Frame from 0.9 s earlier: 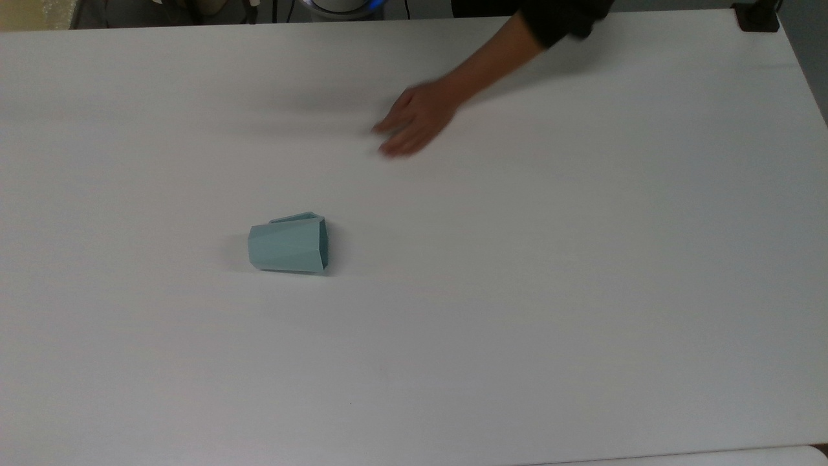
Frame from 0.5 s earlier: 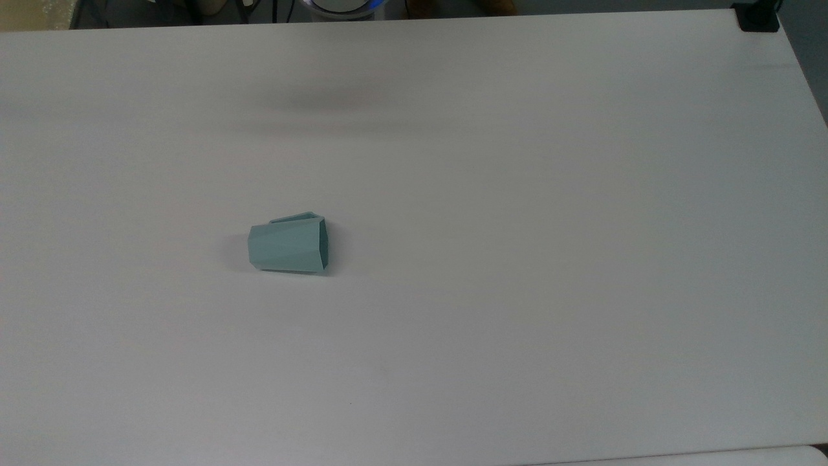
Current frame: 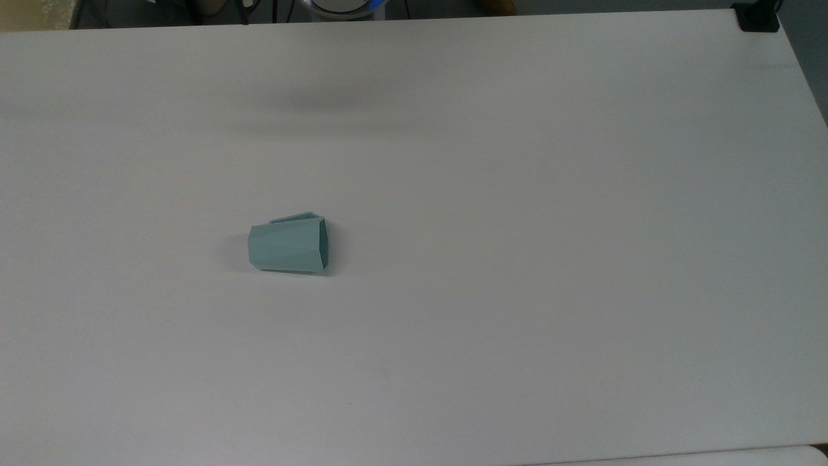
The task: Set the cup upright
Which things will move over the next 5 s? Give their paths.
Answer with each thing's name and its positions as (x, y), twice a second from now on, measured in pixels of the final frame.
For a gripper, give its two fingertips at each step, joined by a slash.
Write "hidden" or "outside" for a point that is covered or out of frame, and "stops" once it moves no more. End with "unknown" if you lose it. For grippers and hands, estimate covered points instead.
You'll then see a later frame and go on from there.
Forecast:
teal faceted mug: (290, 245) (290, 245) (290, 245) (290, 245) (290, 245) (290, 245) (290, 245) (288, 247) (287, 249) (278, 228) (293, 198)
robot gripper: outside (233, 42)/(313, 52) (314, 96)/(387, 126) (382, 158)/(428, 192) (358, 199)/(392, 228) (321, 218)/(354, 243) (295, 236)/(320, 250) (286, 244)/(294, 248) (283, 244)/(289, 246) (264, 220)/(270, 223) (267, 189)/(272, 191)

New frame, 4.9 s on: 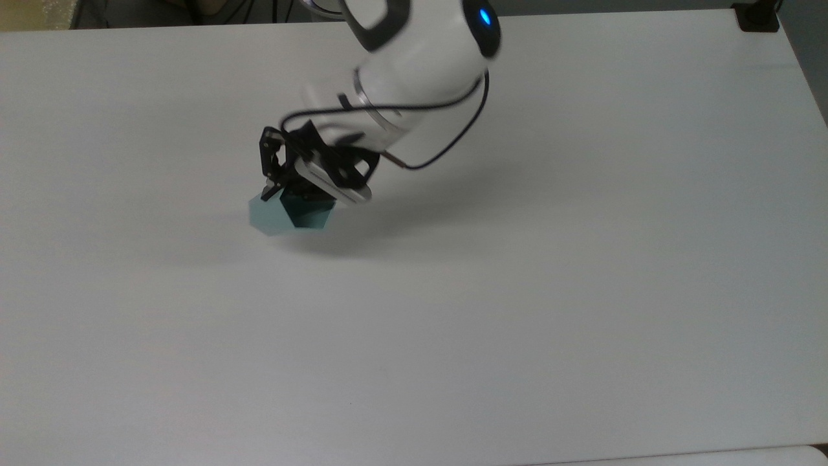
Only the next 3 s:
teal faceted mug: (290, 210) (303, 167) (315, 143) (323, 152) (329, 156) stops
robot gripper: (264, 198)/(269, 201) (276, 166)/(281, 167) (288, 148)/(291, 148) (296, 156)/(300, 155) (301, 158)/(309, 156) (294, 156)/(321, 153) (278, 148)/(327, 148)

